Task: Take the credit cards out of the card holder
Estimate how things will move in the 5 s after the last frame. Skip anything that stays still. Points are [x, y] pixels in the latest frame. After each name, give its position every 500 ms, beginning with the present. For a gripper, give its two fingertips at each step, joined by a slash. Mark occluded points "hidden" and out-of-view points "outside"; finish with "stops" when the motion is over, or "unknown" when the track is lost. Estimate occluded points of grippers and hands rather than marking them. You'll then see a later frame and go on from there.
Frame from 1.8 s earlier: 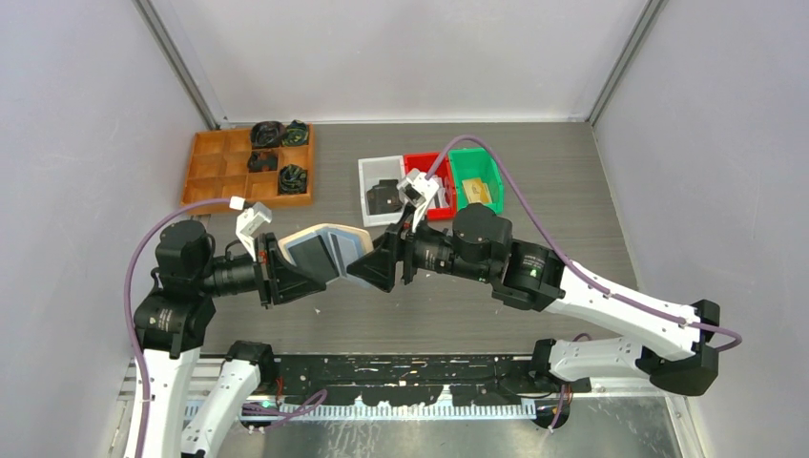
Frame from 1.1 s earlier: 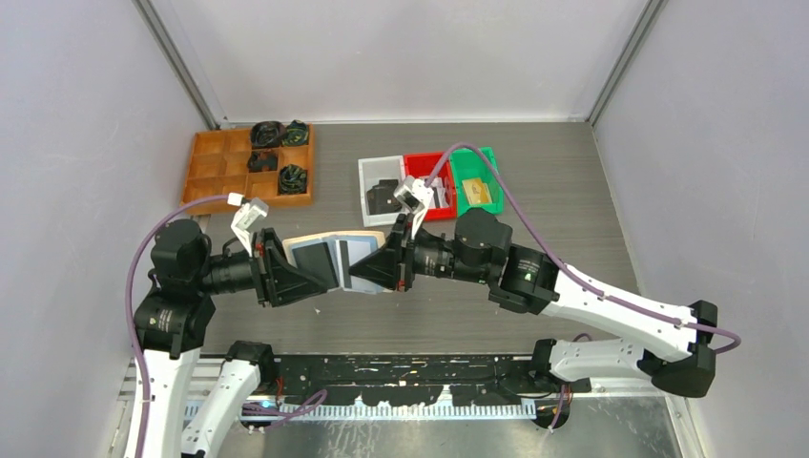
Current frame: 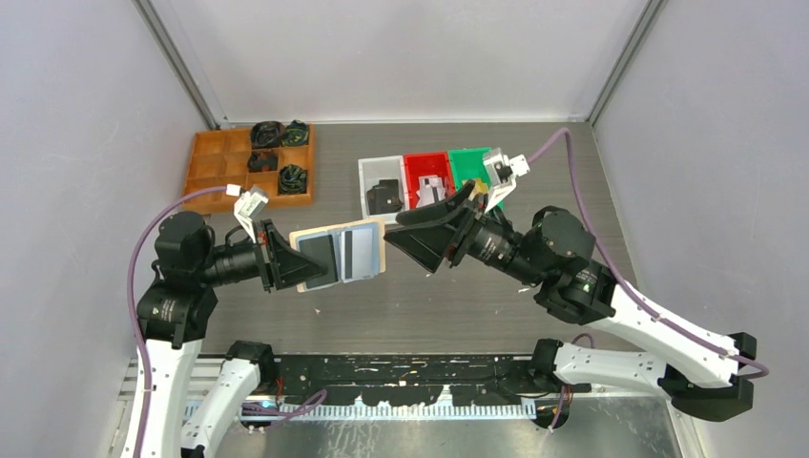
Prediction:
black credit card: [319, 261] [317, 262] [317, 267] [316, 267] [320, 268] [326, 268] [325, 265] [326, 264] [345, 263] [397, 188] [392, 176]
robot's right gripper: [381, 232]/[392, 216] [325, 272]/[334, 263] [330, 278]/[337, 268] [328, 277]/[334, 270] [328, 270]/[328, 270] [337, 269]/[337, 269] [338, 265]/[338, 263] [340, 263]/[340, 263] [357, 262]/[357, 261] [411, 189]/[411, 189] [396, 178]/[397, 178]

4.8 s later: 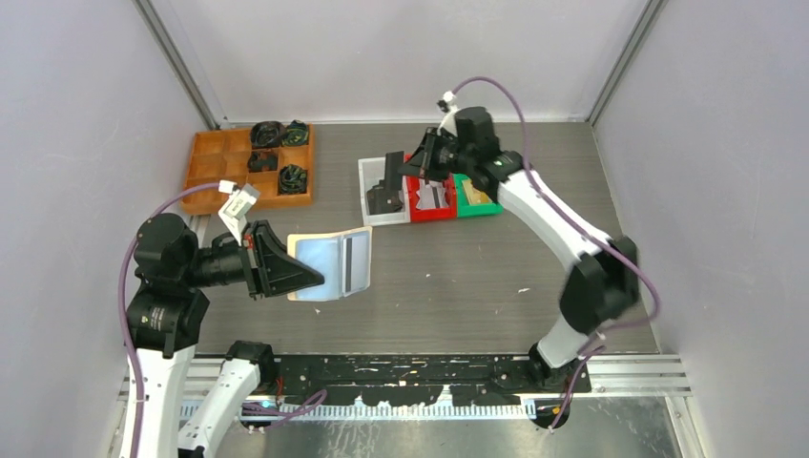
tan card holder with blue sleeves: [329, 264] [330, 264] [331, 263] [330, 268] [328, 274] [324, 282] [327, 290] [333, 290] [339, 285] [339, 250] [335, 243]
black credit card: [393, 173] [390, 181] [389, 193] [387, 195] [386, 196] hidden hidden hidden hidden [386, 196] [386, 196]
silver card with black stripe: [354, 263] [355, 263] [355, 263] [354, 268] [353, 274] [349, 283] [353, 293] [358, 295] [361, 294] [356, 269] [349, 266]
robot's left gripper: [324, 273]/[324, 275] [326, 271]/[326, 273] [326, 271]/[326, 273] [324, 274]/[324, 276] [323, 284]/[323, 286] [322, 292]/[322, 294] [321, 298]/[320, 300] [321, 299]/[320, 301] [324, 286]/[322, 294] [324, 277]/[324, 290] [324, 262]/[325, 270]
robot's right gripper: [400, 172]/[400, 172] [389, 174]/[389, 174] [383, 183]/[388, 184] [374, 153]/[391, 156] [363, 213]/[359, 196] [343, 289]/[335, 264] [338, 273]/[341, 237] [333, 283]/[328, 257] [329, 270]/[329, 270] [349, 229]/[349, 229] [346, 224]/[346, 224]

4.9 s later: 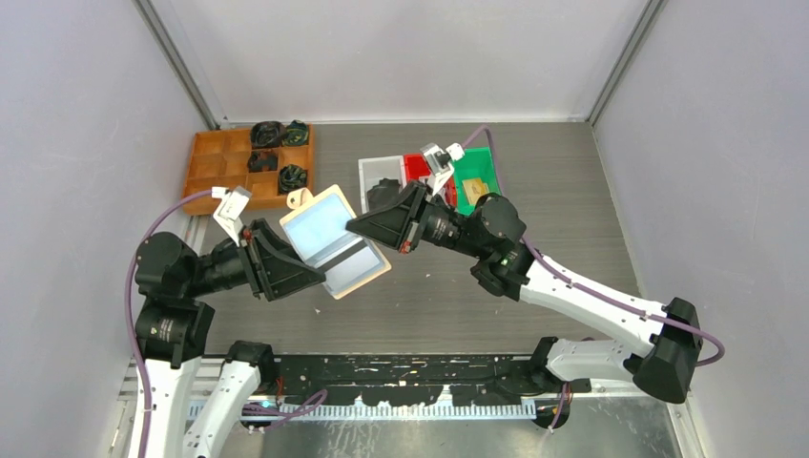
tan card holder with blue sleeves: [335, 242] [334, 255] [331, 264] [328, 252] [331, 238] [328, 251] [322, 259] [305, 252] [302, 263] stops
silver card with black stripe: [349, 264] [347, 278] [344, 288] [334, 275] [322, 261] hidden hidden hidden hidden hidden hidden
robot's left gripper: [324, 262]/[325, 271] [324, 264]/[324, 265] [323, 288]/[323, 290] [325, 278]/[325, 293] [324, 272]/[324, 275] [323, 277]/[324, 279] [317, 275]/[318, 278] [255, 259]/[257, 262] [252, 258]/[253, 261] [258, 266]/[260, 269] [262, 269]/[264, 273]
robot's right gripper: [347, 224]/[347, 223] [341, 241]/[342, 233] [334, 261]/[333, 255] [333, 237]/[333, 236] [338, 230]/[338, 229] [354, 239]/[358, 222] [343, 283]/[352, 248] [341, 259]/[362, 229] [324, 247]/[347, 223] [299, 275]/[318, 246] [293, 277]/[317, 246]

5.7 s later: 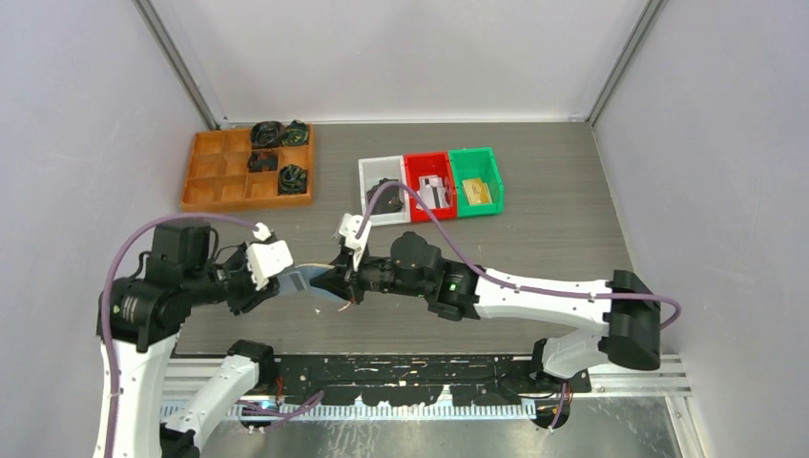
tan card holder with blue sleeves: [313, 283] [319, 284] [322, 284] [327, 285] [332, 286] [334, 286] [338, 284] [340, 282] [341, 271] [339, 262] [339, 261]
silver card with black stripe: [292, 282] [300, 283] [303, 283] [307, 284] [311, 285] [313, 285] [318, 283] [321, 281] [322, 271] [322, 265] [323, 263]
robot's left gripper: [274, 276]/[280, 291] [305, 286]/[308, 297] [312, 291]/[313, 296] [318, 283]/[319, 287] [321, 287]/[321, 291] [320, 291]/[320, 295] [319, 288]/[318, 299] [320, 280]/[319, 286] [321, 268]/[322, 270] [321, 263]/[322, 264] [322, 262]/[322, 264]
robot's right gripper: [311, 281]/[311, 279] [325, 286]/[325, 284] [331, 289]/[331, 285] [343, 262]/[349, 241] [342, 280]/[345, 261] [340, 286]/[340, 284] [349, 285]/[348, 283] [349, 286]/[349, 284] [361, 266]/[367, 251] [362, 254]/[367, 241] [345, 272]/[349, 263]

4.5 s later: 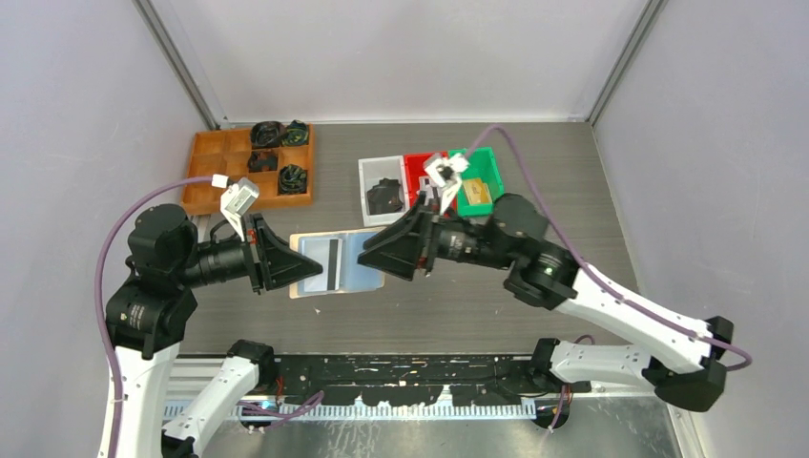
tan card holder with blue sleeves: [339, 262] [339, 261] [339, 260] [341, 264] [342, 268] [337, 276] [333, 280] [327, 267] stops
silver card with black stripe: [322, 264] [323, 263] [324, 263] [328, 266] [331, 270] [330, 281] [328, 288] [323, 268] [320, 261] [321, 267] [324, 275]
robot's left gripper: [321, 263]/[322, 264] [322, 262]/[322, 263] [323, 260]/[323, 262] [324, 263]/[324, 265] [327, 263]/[328, 265] [327, 263]/[328, 266] [325, 261]/[326, 262] [316, 246]/[317, 248] [312, 238]/[313, 239] [311, 248]/[312, 249] [316, 251]/[317, 253]
robot's right gripper: [359, 256]/[364, 243] [345, 272]/[348, 263] [334, 268]/[336, 265] [336, 271]/[336, 271] [343, 274]/[343, 274] [348, 275]/[348, 275] [343, 277]/[343, 275] [353, 277]/[353, 271] [335, 275]/[336, 271] [332, 275]/[332, 271] [325, 268]/[326, 265]

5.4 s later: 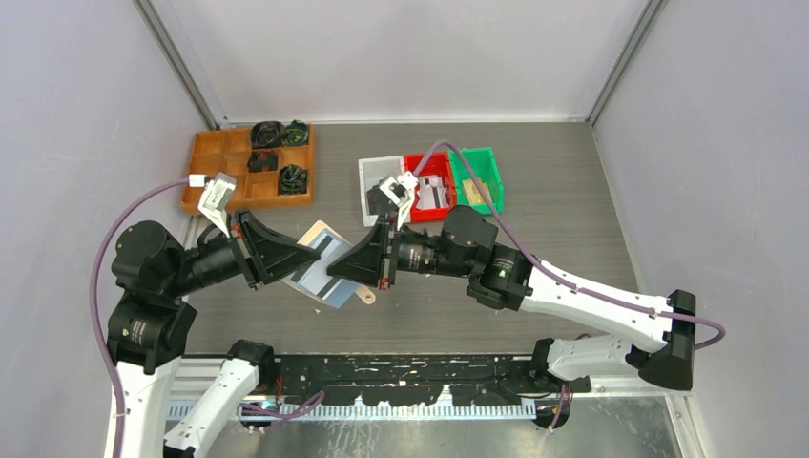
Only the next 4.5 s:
tan card holder with blue sleeves: [325, 264] [322, 256] [320, 257] [320, 258] [331, 273] [335, 291] [339, 300] [338, 306] [341, 300] [345, 297]
silver card with black stripe: [325, 276] [321, 264] [323, 266] [325, 267] [325, 280] [326, 292] [332, 299] [331, 304] [332, 300] [335, 295]
robot's left gripper: [319, 249]/[319, 251] [321, 244]/[322, 245] [321, 248]/[321, 250] [321, 249]/[321, 251] [322, 256]/[322, 258] [323, 268]/[323, 269] [321, 273]/[320, 282] [317, 293]/[317, 300] [321, 295]/[321, 299] [323, 286]/[323, 289]
robot's right gripper: [328, 267]/[328, 266] [329, 267]/[335, 259] [332, 265]/[347, 247] [334, 276]/[357, 243] [325, 279]/[350, 237] [322, 282]/[324, 271] [328, 289]/[328, 286] [318, 295]/[319, 293] [327, 281]/[333, 256] [345, 283]/[345, 282]

